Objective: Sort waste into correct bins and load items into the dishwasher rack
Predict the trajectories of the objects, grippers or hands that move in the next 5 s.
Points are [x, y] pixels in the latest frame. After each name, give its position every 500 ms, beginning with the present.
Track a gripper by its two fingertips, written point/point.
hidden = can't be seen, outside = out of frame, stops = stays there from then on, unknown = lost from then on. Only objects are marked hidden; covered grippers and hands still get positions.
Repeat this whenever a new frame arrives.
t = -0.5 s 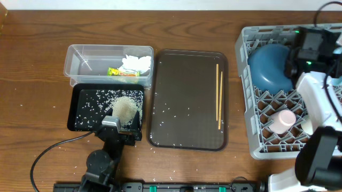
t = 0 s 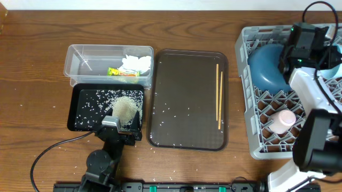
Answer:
light blue bowl: [328, 62] [318, 64] [308, 66] stops
wooden chopstick: [217, 92] [217, 92] [217, 92] [217, 92] [215, 92] [218, 85] [239, 73] [259, 74] [256, 78] [254, 83] hidden
wooden chopstick: [220, 100] [220, 100] [220, 100] [220, 100] [220, 100] [220, 100] [220, 100] [220, 100] [219, 100] [218, 100] [221, 89]
robot's right gripper: outside [314, 58]/[328, 52] [268, 48]/[289, 35] [207, 78]/[218, 77] [209, 86]/[217, 86] [210, 88]/[210, 88] [252, 64]/[252, 64] [255, 73]/[262, 72] [214, 84]/[227, 82] [216, 96]/[222, 96] [218, 87]/[218, 87]

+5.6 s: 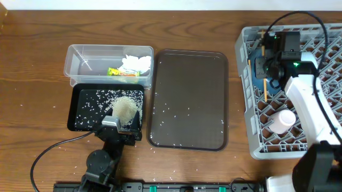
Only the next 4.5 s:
wooden chopstick: [264, 66] [253, 83] stops
robot's right gripper: [262, 66]/[262, 66] [249, 66]/[264, 65] [221, 104]/[247, 89] [231, 104]/[261, 85] [225, 127]/[251, 110] [222, 124]/[248, 108] stops

